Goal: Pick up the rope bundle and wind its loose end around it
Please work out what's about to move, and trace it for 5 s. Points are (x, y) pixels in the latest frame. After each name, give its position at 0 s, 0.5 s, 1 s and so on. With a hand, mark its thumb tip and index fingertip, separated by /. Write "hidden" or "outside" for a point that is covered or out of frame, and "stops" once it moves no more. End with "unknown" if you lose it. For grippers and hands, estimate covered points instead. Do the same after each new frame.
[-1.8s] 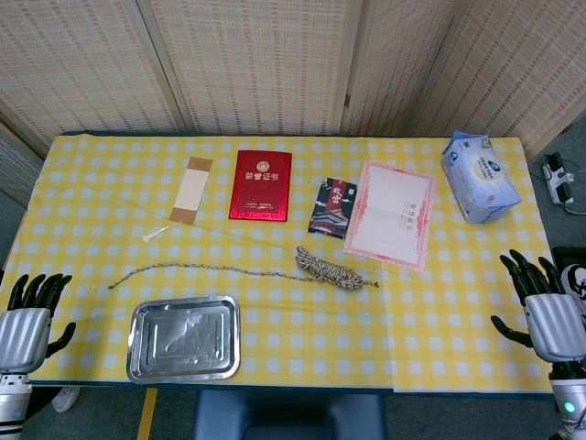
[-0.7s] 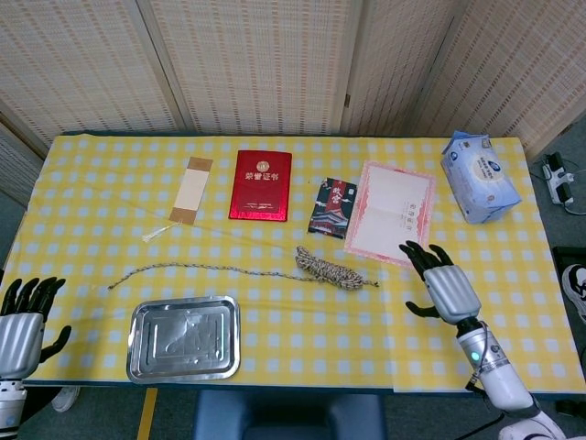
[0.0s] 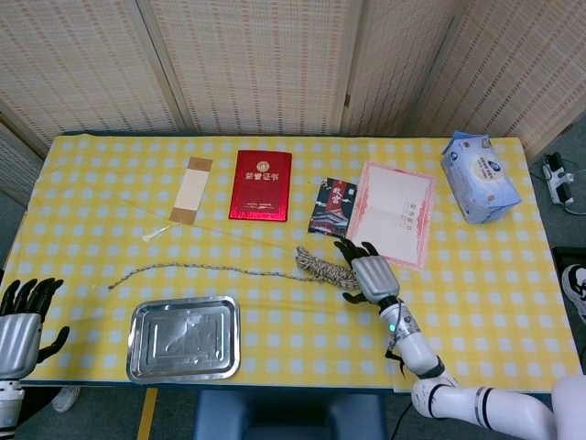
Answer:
braided rope bundle: (313, 268) (312, 266) (311, 266) (311, 266) (308, 263) (306, 258) stops
left robot hand: (67, 327)/(62, 280) (67, 328)/(64, 281) (69, 328)/(66, 281) (70, 329)/(67, 282) (89, 314)/(90, 272) (126, 286)/(132, 258) (146, 273)/(150, 254) (150, 273)/(152, 258) (149, 274)/(149, 262) (148, 273)/(147, 267) (147, 273)/(147, 268)
right robot hand: (343, 294)/(334, 242) (340, 280)/(331, 232) (335, 278)/(326, 247) (330, 276)/(324, 256) (328, 272)/(322, 253) (326, 266)/(320, 247) stops

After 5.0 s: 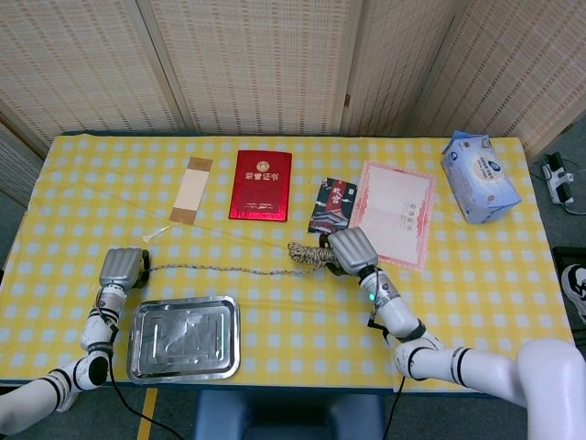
braided rope bundle: (307, 257) (301, 255) (270, 268) (243, 274) (250, 250) (251, 215) (260, 206) (263, 216) (255, 243) (239, 260) (232, 262)
left robot hand: (147, 273)/(147, 268) (150, 262)/(150, 257) (171, 238)/(171, 233) (205, 222)/(207, 217) (225, 237)/(229, 231) (201, 259)/(203, 254) (169, 259)/(171, 253) (156, 250)/(157, 244) (159, 225)/(160, 219) (191, 209)/(193, 203) (227, 214)/(229, 207)
right robot hand: (328, 264)/(321, 247) (319, 264)/(313, 245) (287, 279)/(280, 259) (258, 286)/(250, 267) (250, 259)/(248, 239) (254, 230)/(261, 206) (266, 224)/(274, 198) (271, 234)/(274, 207) (267, 258)/(263, 234) (252, 274)/(245, 251) (239, 275)/(234, 252)

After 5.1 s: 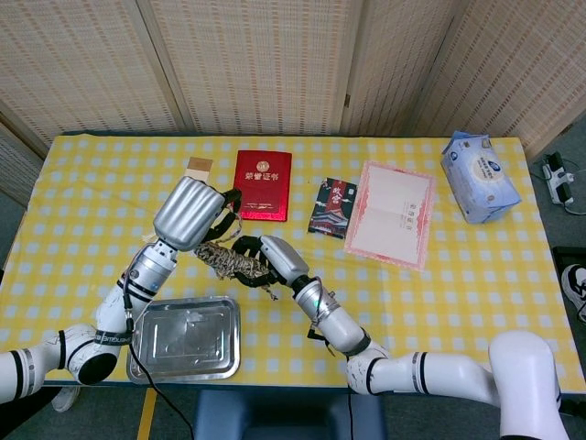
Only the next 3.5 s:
braided rope bundle: (231, 262) (238, 241) (233, 213) (239, 209) (246, 214) (260, 222) (280, 226) (293, 229)
left robot hand: (233, 215)/(236, 209) (236, 236)/(242, 228) (221, 247)/(223, 241) (196, 241)/(198, 236) (177, 238)/(179, 221) (161, 257)/(163, 198) (105, 274)/(92, 218) (71, 285)/(50, 229)
right robot hand: (236, 274)/(233, 252) (233, 252)/(238, 230) (234, 231)/(242, 209) (241, 227)/(249, 202) (251, 232)/(256, 206) (265, 238)/(268, 211) (286, 241)/(288, 214) (299, 243)/(299, 215)

